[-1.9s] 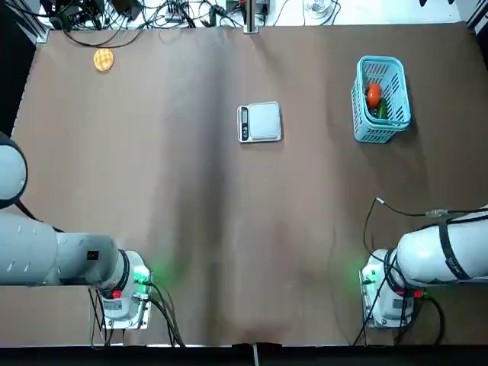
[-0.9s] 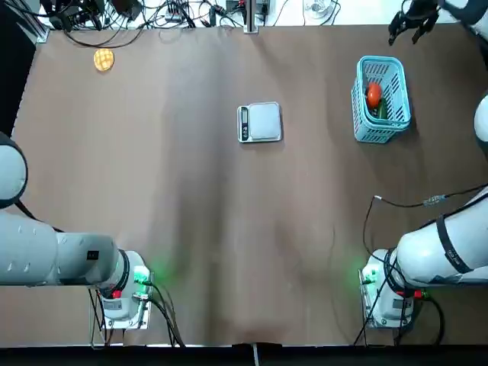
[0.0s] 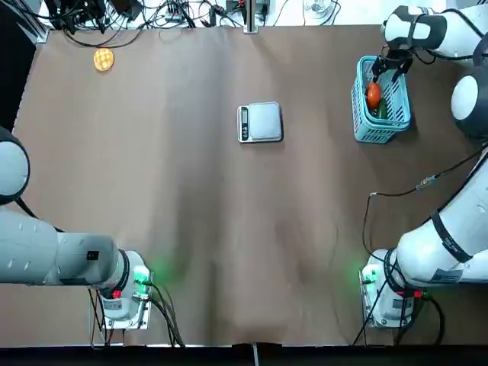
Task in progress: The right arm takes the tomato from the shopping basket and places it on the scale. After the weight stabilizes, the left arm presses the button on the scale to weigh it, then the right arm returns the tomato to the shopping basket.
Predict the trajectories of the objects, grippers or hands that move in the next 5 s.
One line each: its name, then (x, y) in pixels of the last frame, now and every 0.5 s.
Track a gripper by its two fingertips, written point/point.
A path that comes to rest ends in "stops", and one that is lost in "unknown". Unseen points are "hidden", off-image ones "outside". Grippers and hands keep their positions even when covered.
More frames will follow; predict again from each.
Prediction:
red tomato: (374, 95) (374, 95) (374, 95) (374, 94) (377, 86) (379, 75) (359, 67) (310, 81) (279, 100) (270, 109) (267, 112)
left gripper: (72, 34)/(103, 32) (81, 33)/(108, 37) (89, 33)/(113, 42) (99, 34)/(118, 46) (116, 41)/(126, 46) (126, 46)/(130, 46) (124, 48)/(128, 48) (130, 53)/(133, 53) (133, 56)/(137, 56) stops
right gripper: (374, 81)/(393, 82) (371, 85)/(390, 87) (368, 89)/(386, 91) (367, 91)/(384, 93) (369, 84)/(386, 87) (371, 74)/(388, 76) (351, 66)/(369, 68) (303, 78)/(319, 83) (274, 97)/(287, 105) (266, 107)/(278, 115) (264, 111)/(275, 118)

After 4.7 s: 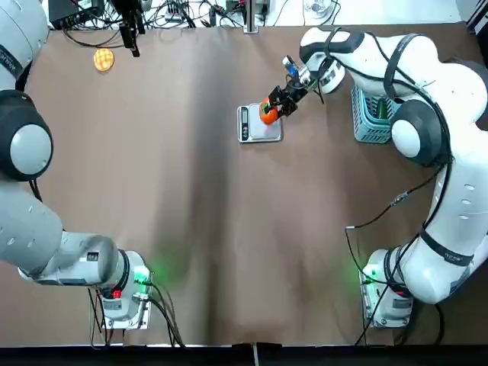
left gripper: (135, 56)/(139, 56) (135, 57)/(139, 56) (136, 57)/(140, 57) (137, 58)/(140, 57) (137, 58)/(141, 57) (146, 61)/(149, 61) (155, 64)/(159, 64) (185, 78)/(189, 78) (213, 91)/(217, 91) (233, 105)/(237, 105) (239, 116)/(243, 116)
right gripper: (265, 110)/(276, 117) (263, 111)/(274, 118) (262, 112)/(273, 118) (266, 111)/(277, 118) (270, 110)/(282, 117) (277, 103)/(290, 109) (284, 88)/(299, 92) (328, 50)/(347, 50) (372, 18)/(395, 14) (391, 28)/(416, 25) (412, 14)/(440, 12)

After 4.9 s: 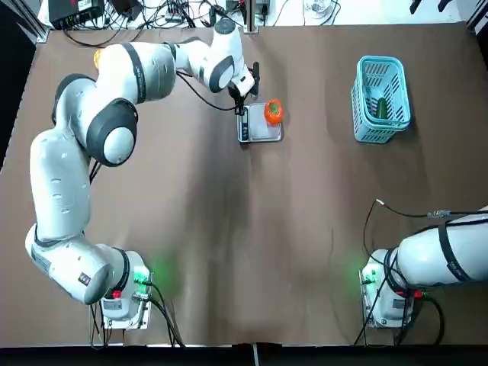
left gripper: (239, 115)/(242, 115) (240, 122)/(244, 122) (243, 135)/(246, 135) (243, 138)/(247, 138) (243, 139)/(247, 139) (243, 139)/(247, 139) (243, 139)/(247, 139) (235, 110)/(238, 110) (198, 73)/(202, 73) (171, 65)/(174, 65) (141, 59)/(145, 59)
right gripper: (412, 14)/(440, 11) (411, 15)/(440, 12) (414, 15)/(443, 13) (414, 17)/(443, 14) (414, 17)/(443, 14) (414, 17)/(443, 14) (414, 17)/(443, 14) (407, 17)/(435, 14) (351, 30)/(372, 37) (300, 54)/(315, 69) (291, 75)/(299, 90)

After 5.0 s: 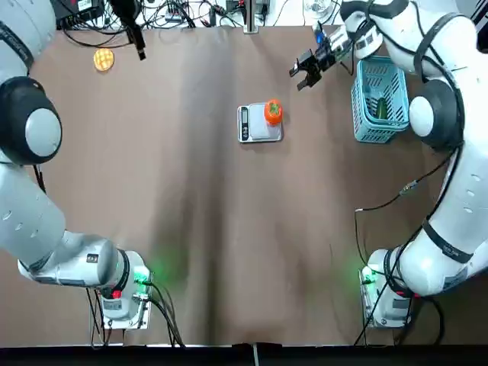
red tomato: (274, 112) (274, 112) (274, 112) (274, 112) (273, 112) (271, 113) (271, 111) (294, 99) (330, 83) (367, 67) (378, 68)
left gripper: (141, 59)/(145, 59) (95, 36)/(113, 47) (88, 34)/(112, 40) (84, 34)/(111, 40) (68, 31)/(98, 30) (59, 31)/(90, 27) (59, 33)/(91, 27) (62, 35)/(93, 29) (64, 37)/(95, 33) (67, 39)/(97, 36) (67, 39)/(98, 37)
right gripper: (291, 75)/(299, 90) (283, 92)/(290, 102) (278, 99)/(284, 110) (275, 104)/(282, 115) (273, 106)/(281, 116) (271, 109)/(279, 116) (271, 107)/(279, 114) (293, 96)/(301, 102) (329, 80)/(339, 84) (364, 63)/(376, 65) (375, 64)/(389, 65)

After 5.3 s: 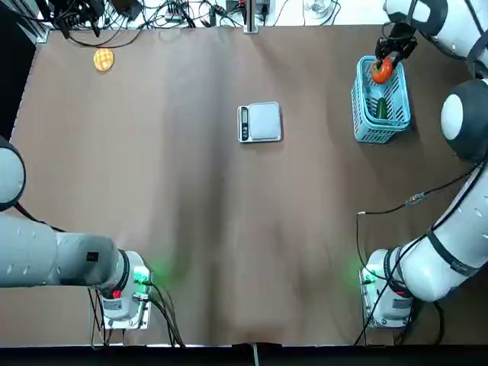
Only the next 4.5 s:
red tomato: (381, 70) (380, 84) (379, 91) (378, 94) (376, 96) stops
right gripper: (377, 67)/(393, 68) (375, 81)/(391, 81) (374, 88)/(389, 88) (373, 91)/(388, 91) (372, 92)/(389, 92) (373, 86)/(394, 87) (383, 58)/(406, 59) (394, 31)/(418, 33) (409, 19)/(435, 21) (422, 8)/(448, 12)

